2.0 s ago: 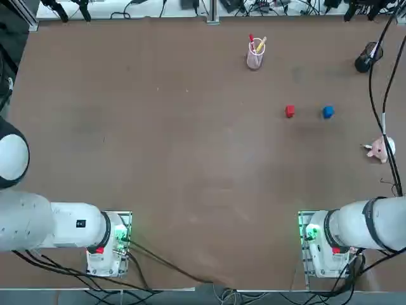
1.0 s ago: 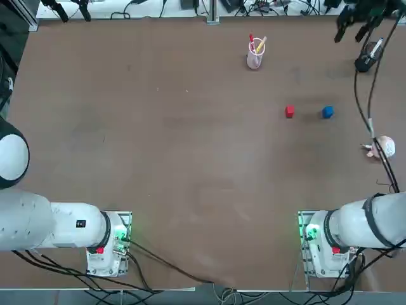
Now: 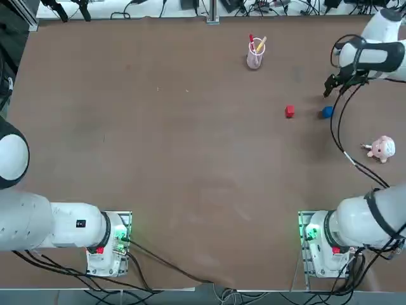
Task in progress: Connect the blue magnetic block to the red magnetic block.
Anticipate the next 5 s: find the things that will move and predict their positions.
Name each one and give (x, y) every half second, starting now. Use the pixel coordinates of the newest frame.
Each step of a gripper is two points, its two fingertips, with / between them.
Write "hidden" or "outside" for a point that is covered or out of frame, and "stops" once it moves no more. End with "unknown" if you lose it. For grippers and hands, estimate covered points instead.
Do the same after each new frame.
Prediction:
blue magnetic block: (328, 112) (328, 112) (328, 112) (328, 112) (320, 105) (312, 101) stops
right gripper: (325, 96)/(341, 94) (322, 105)/(337, 104) (321, 111)/(334, 109) (324, 114)/(332, 112) (315, 106)/(325, 105) (307, 103)/(317, 101) (305, 103)/(316, 101) (305, 97)/(319, 95) (299, 90)/(314, 88) (288, 94)/(304, 93) (282, 105)/(298, 104)

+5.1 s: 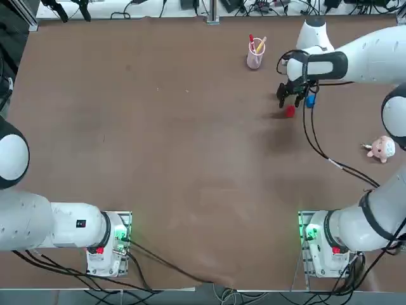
red magnetic block: (290, 111) (290, 111) (290, 111) (290, 111) (290, 108) (295, 99) (300, 94) (301, 93) (301, 95) (301, 97) (302, 99)
right gripper: (281, 107)/(296, 107) (281, 110)/(296, 109) (282, 111)/(297, 111) (284, 112)/(296, 111) (285, 110)/(295, 109) (290, 99)/(299, 101) (295, 91)/(304, 98) (297, 89)/(304, 99) (297, 91)/(303, 102) (297, 93)/(303, 104) (298, 95)/(303, 106)

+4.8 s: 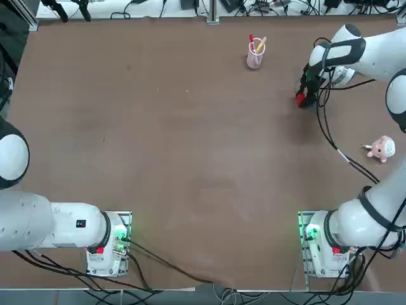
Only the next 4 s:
right gripper: (298, 94)/(303, 105) (299, 95)/(303, 106) (299, 95)/(303, 107) (302, 80)/(310, 95) (310, 61)/(322, 76) (324, 42)/(341, 51) (337, 23)/(356, 27) (334, 11)/(350, 15) (326, 9)/(339, 14)

